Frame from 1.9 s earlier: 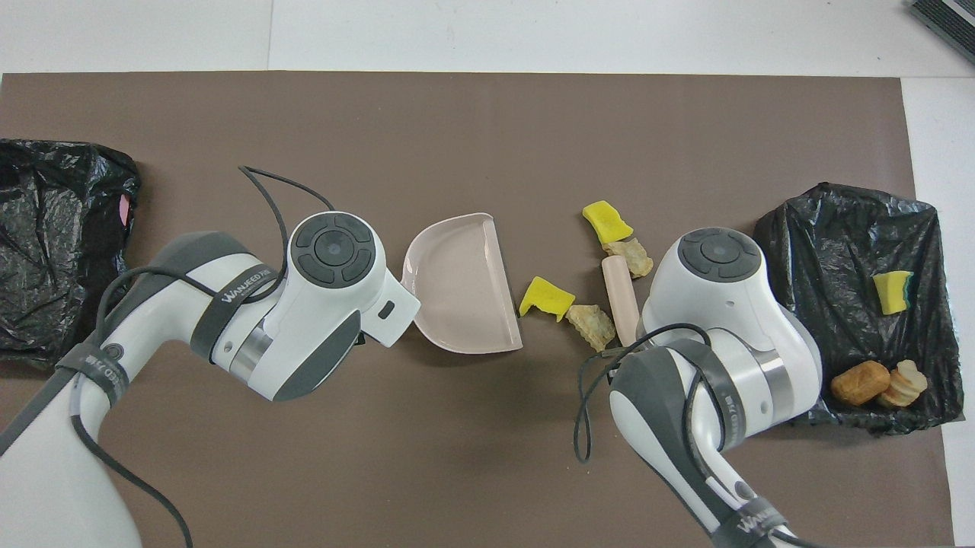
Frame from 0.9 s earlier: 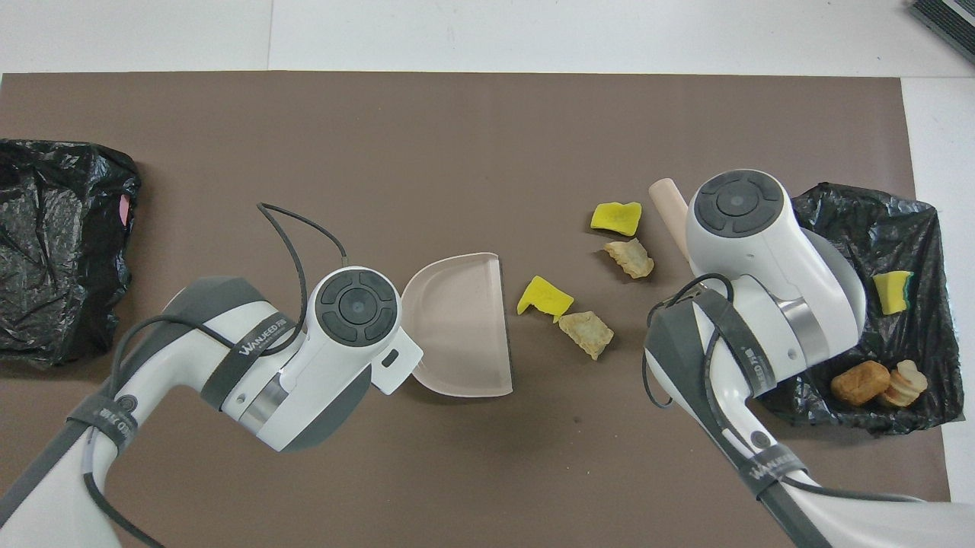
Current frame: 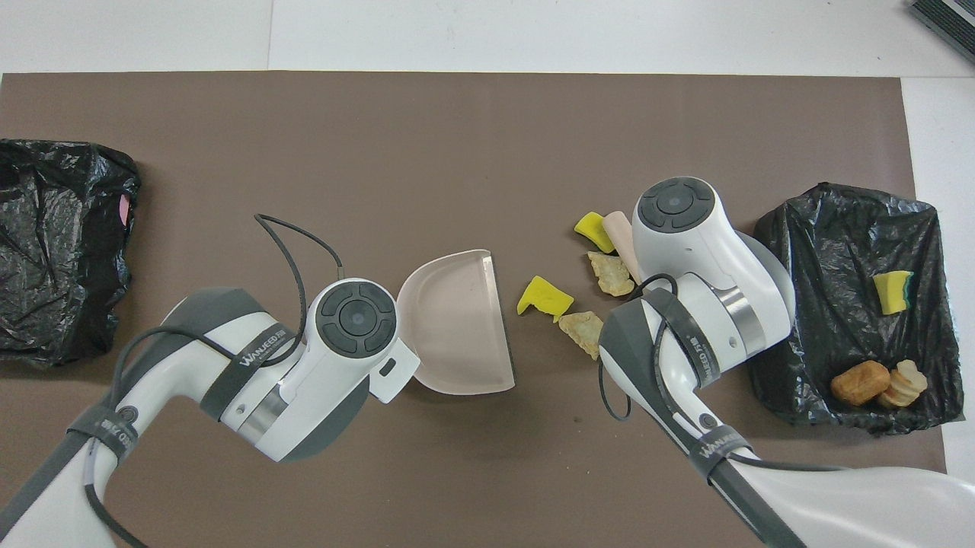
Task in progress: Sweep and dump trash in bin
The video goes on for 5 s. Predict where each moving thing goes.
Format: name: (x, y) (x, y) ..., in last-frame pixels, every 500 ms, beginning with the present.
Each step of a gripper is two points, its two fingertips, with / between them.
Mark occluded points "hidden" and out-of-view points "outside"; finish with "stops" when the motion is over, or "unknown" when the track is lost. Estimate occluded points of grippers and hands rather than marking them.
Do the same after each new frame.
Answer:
beige dustpan: (443, 326) (443, 330) (442, 336) (443, 332) (442, 334) (438, 347) (435, 357) (431, 358) (426, 345) (407, 328) (377, 309)
beige hand brush: (646, 285) (623, 337) (547, 361) (555, 354) (582, 367) (595, 407) (554, 427) (498, 426) (527, 402) (535, 397) (518, 414)
notched yellow sponge piece: (545, 297) (538, 298) (465, 326) (446, 330) (434, 335) (428, 347) (427, 357) (416, 350) (407, 338) (388, 322) (357, 303)
yellow sponge piece: (596, 231) (576, 279) (500, 306) (478, 305) (464, 308) (458, 320) (456, 329) (448, 326) (440, 314) (423, 298) (395, 280)
striped croissant piece: (609, 272) (585, 319) (508, 347) (481, 359) (464, 369) (456, 382) (454, 392) (437, 395) (426, 382) (409, 364) (378, 346)
pale bread chunk: (582, 332) (564, 354) (523, 388) (532, 377) (539, 374) (538, 380) (513, 382) (464, 372) (455, 356) (440, 339) (411, 321)
robot's left gripper: (339, 357)/(337, 334) (339, 358)/(337, 330) (338, 364)/(335, 330) (341, 355)/(339, 336) (344, 350)/(343, 331) (335, 359)/(335, 340) (335, 374)/(334, 354) (330, 376)/(329, 356) (322, 363)/(321, 344) (307, 347)/(306, 327) (249, 316)/(248, 296)
robot's right gripper: (688, 352)/(673, 359) (655, 395)/(640, 399) (566, 422)/(551, 426) (523, 419)/(507, 422) (620, 453)/(602, 455) (623, 485)/(605, 484) (562, 492)/(545, 490) (489, 491)/(473, 490) (538, 466)/(521, 467) (552, 469)/(535, 470) (513, 495)/(495, 495)

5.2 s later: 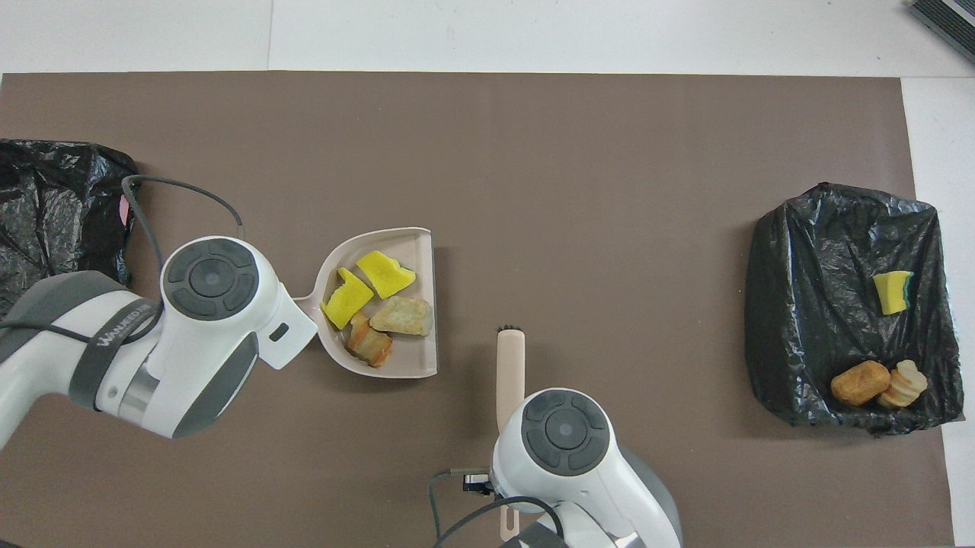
beige dustpan: (366, 303) (232, 270) (50, 255) (5, 247) (2, 216) hidden hidden hidden (33, 188) (108, 185) (314, 188)
beige hand brush: (510, 422) (491, 456) (496, 460) stops
notched yellow sponge piece: (346, 297) (216, 271) hidden hidden hidden hidden hidden hidden hidden hidden hidden
yellow sponge piece: (385, 274) (243, 240) (50, 226) (3, 220) hidden (3, 246) (0, 245) (2, 260) (2, 260) (2, 260) hidden
striped croissant piece: (367, 341) (234, 315) (44, 311) hidden hidden (49, 289) stops
pale bread chunk: (401, 315) (268, 282) (73, 271) (15, 269) (15, 285) (4, 297) (11, 301) (11, 301) (11, 301) (11, 301) hidden
robot's left gripper: (215, 309)/(215, 289) (59, 302)/(55, 280) outside outside outside outside outside outside outside (83, 252)/(67, 233) (265, 275)/(247, 264)
robot's right gripper: (506, 507)/(488, 506) (496, 531)/(479, 531) (503, 533)/(486, 532) (505, 530)/(487, 530) (509, 529)/(484, 529) (531, 496)/(471, 494) (599, 378)/(535, 375) (748, 286)/(672, 284) (885, 281)/(791, 271) outside/(930, 313) outside/(914, 319)

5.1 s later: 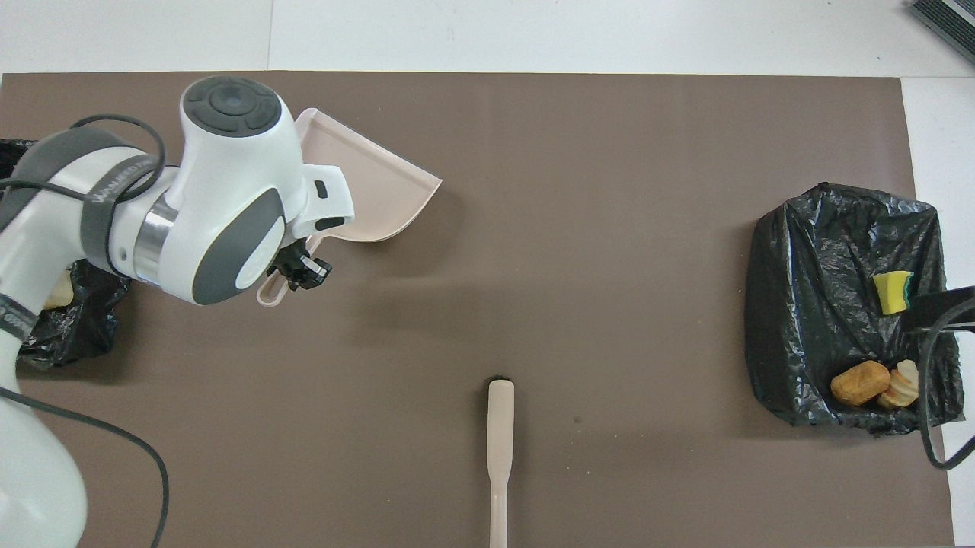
beige dustpan: (349, 189) (401, 193) (452, 205) (485, 218) (502, 226) stops
robot's left gripper: (290, 281)/(271, 270) (392, 286)/(372, 282) (456, 294)/(437, 292) (492, 306)/(473, 305) (515, 316)/(483, 313) (525, 309)/(470, 303) (461, 294)/(398, 290) (350, 279)/(278, 270) (227, 282)/(147, 267) (129, 267)/(41, 255) (105, 265)/(18, 256)

